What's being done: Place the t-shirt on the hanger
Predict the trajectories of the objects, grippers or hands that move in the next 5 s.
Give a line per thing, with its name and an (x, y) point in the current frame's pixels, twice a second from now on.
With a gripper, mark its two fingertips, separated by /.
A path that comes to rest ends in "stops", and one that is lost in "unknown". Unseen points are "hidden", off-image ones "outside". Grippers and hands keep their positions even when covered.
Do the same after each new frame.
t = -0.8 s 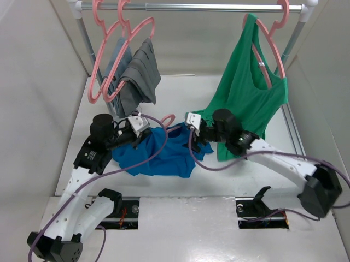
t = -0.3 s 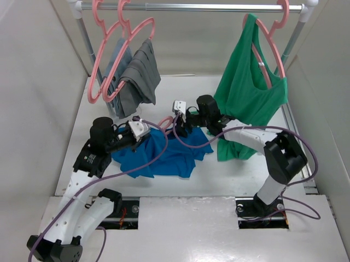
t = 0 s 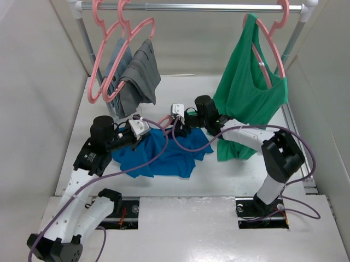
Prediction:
blue t-shirt: (162, 152) (163, 151) (166, 147) (175, 150) (192, 143) (211, 130) (224, 95) (228, 79) (227, 78) (229, 79) (231, 80)
pink hanger: (165, 132) (165, 129) (171, 130) (183, 135) (201, 125) (222, 107) (244, 61) (246, 37) (246, 33) (249, 35) (250, 38)
robot's left gripper: (151, 131)/(151, 133) (151, 131)/(151, 132) (139, 123)/(140, 124) (138, 118)/(141, 122) (137, 112)/(151, 134) (138, 110)/(153, 132) (140, 112)/(155, 134) (138, 114)/(154, 136) (137, 114)/(153, 136) (138, 116)/(154, 137) (139, 117)/(154, 138)
robot's right gripper: (169, 134)/(169, 125) (166, 130)/(166, 127) (177, 129)/(177, 128) (193, 137)/(193, 136) (209, 124)/(210, 123) (233, 111)/(234, 109) (256, 69)/(258, 69) (248, 44)/(249, 43) (247, 41)/(248, 41) (239, 47)/(255, 45) (239, 59)/(268, 48)

